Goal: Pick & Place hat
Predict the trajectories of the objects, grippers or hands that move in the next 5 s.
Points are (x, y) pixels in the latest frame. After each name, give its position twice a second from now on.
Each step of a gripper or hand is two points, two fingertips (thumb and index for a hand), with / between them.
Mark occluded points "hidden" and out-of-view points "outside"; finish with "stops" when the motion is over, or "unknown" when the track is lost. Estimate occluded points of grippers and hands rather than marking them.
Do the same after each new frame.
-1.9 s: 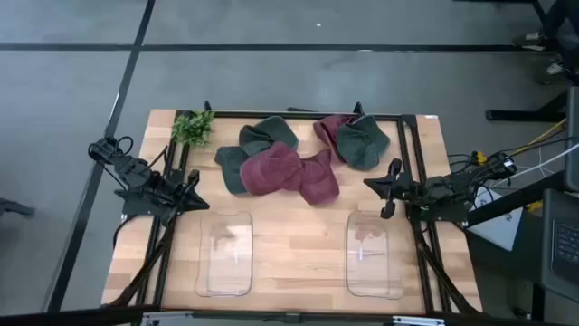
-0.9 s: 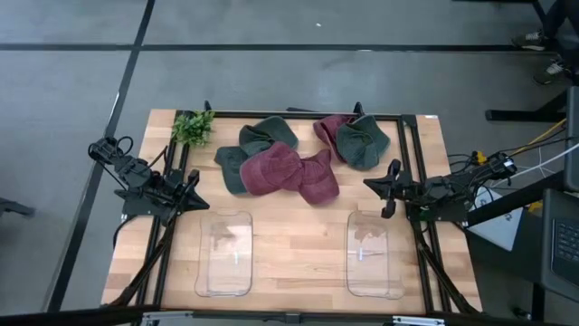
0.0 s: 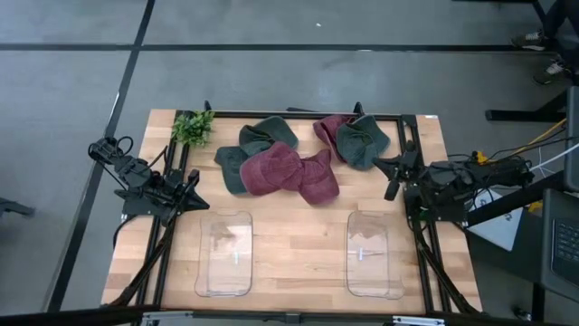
robot's right gripper: (371, 160)/(371, 160) (373, 139)/(374, 138) (367, 128)/(372, 124) (362, 126)/(369, 120) (356, 133)/(363, 128) (351, 140)/(357, 134) (341, 146)/(347, 140) (333, 152)/(338, 146) (329, 151)/(334, 145) stops

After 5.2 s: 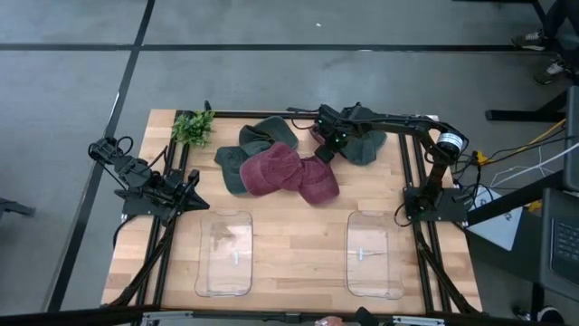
maroon baseball cap: (333, 135) (325, 136) (316, 136) (305, 134) (288, 127) (281, 129) (280, 136) (283, 144) (298, 165) (322, 195) (353, 224)
dark green baseball cap: (360, 139) (353, 140) (345, 141) (337, 142) (327, 144) (324, 145) stops
human hand: (318, 324)/(340, 319) (321, 324)/(343, 318) (325, 324)/(345, 317) (327, 324)/(348, 314) (329, 323)/(353, 305) (332, 323)/(356, 304) (336, 323)/(356, 306) outside outside outside outside
robot's right gripper: (331, 147)/(332, 147) (331, 147)/(332, 146) (328, 142)/(328, 142) (312, 136)/(312, 136) (303, 129)/(303, 129) (299, 129)/(299, 129) (301, 133)/(301, 133) (306, 139)/(306, 139) (322, 157)/(321, 157) (357, 187)/(357, 187) (395, 213)/(394, 213)

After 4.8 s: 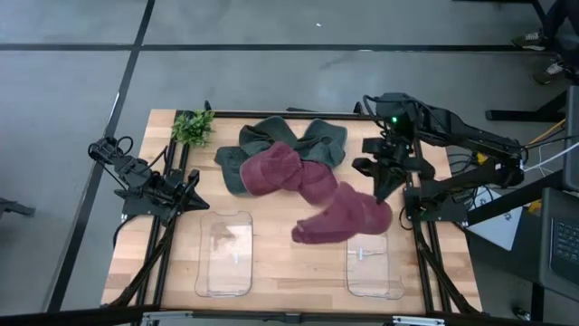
maroon baseball cap: (345, 216) (366, 236) (387, 257) (396, 271) (387, 275) (380, 275) (375, 275) (373, 274) (372, 273) (369, 271) (362, 267)
robot's right gripper: (379, 204)/(379, 204) (417, 225)/(416, 224) (432, 237)/(431, 236) (433, 244)/(432, 244) (418, 249)/(417, 249) (410, 251)/(409, 250) (404, 252)/(403, 252) (399, 253)/(399, 253) (396, 254)/(395, 254) (396, 254)/(394, 254) (386, 252)/(385, 251)

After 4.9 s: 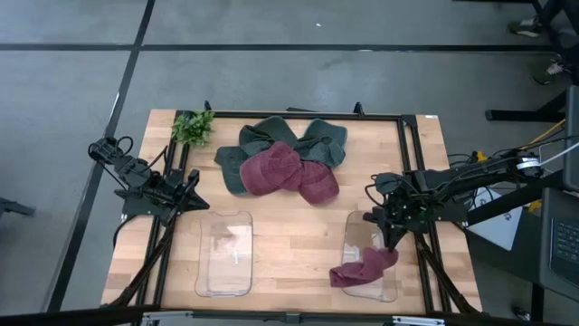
maroon baseball cap: (364, 269) (354, 259) (351, 257) stops
clear plastic bin: (370, 256) (361, 250) (359, 249) stops
robot's right gripper: (388, 252)/(386, 252) (380, 250)/(378, 249) (380, 248)/(379, 247) (378, 241)/(375, 239) (379, 243)/(372, 237) (365, 215)/(360, 206) (353, 232)/(347, 224) (342, 234)/(336, 227) stops

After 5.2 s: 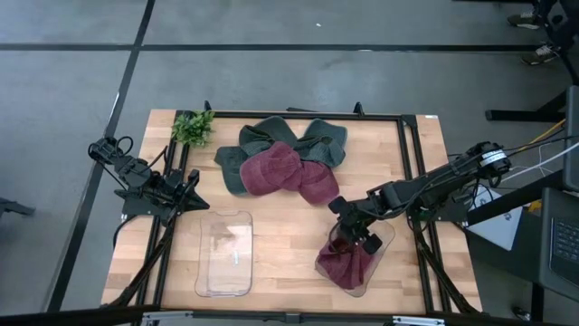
maroon baseball cap: (346, 256) (351, 259) (351, 258) (351, 248) (355, 223) (366, 215) (369, 230) (374, 237) stops
clear plastic bin: (355, 251) (359, 254) (359, 254) (359, 251) (362, 239) stops
robot's left gripper: (210, 208)/(210, 208) (210, 208)/(210, 208) (210, 208)/(210, 208) (210, 208)/(210, 208) (210, 208)/(210, 208) (210, 208)/(210, 208) (210, 208)/(210, 208) (210, 208)/(210, 208) (210, 208)/(210, 208) (208, 163)/(208, 163) (208, 175)/(208, 175)
robot's right gripper: (343, 240)/(338, 234) (342, 238)/(339, 235) (341, 237)/(341, 236) (349, 225)/(349, 225) (360, 197)/(360, 197) (373, 187)/(373, 187) (375, 201)/(375, 200) (378, 208)/(378, 208) stops

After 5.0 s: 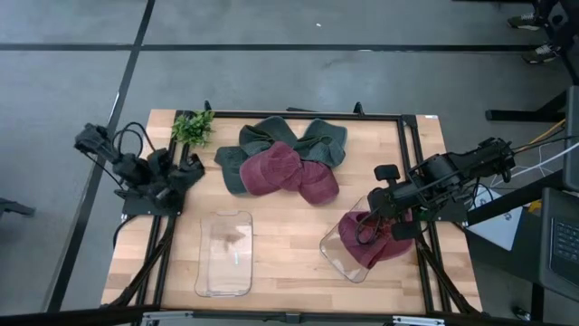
maroon baseball cap: (375, 238) (375, 238) (370, 232) (361, 222) (360, 221) (362, 225) (356, 222) (349, 218) (345, 215) (351, 220) (344, 207)
robot's left gripper: (208, 175)/(208, 175) (250, 178)/(250, 179) (302, 206)/(302, 207) (325, 211)/(325, 216) (328, 205)/(328, 219) (325, 198)/(325, 210) (325, 200)/(326, 212) (326, 199)/(326, 210) (326, 203)/(326, 203) (340, 201)/(340, 201) (360, 206)/(360, 206)
robot's right gripper: (379, 210)/(379, 209) (379, 210)/(379, 209) (377, 206)/(377, 206) (374, 196)/(374, 196) (375, 195)/(375, 195) (376, 199)/(376, 199) (371, 195)/(371, 195) (365, 190)/(365, 190) (363, 194)/(362, 192) (374, 220)/(374, 219) (383, 231)/(383, 230)

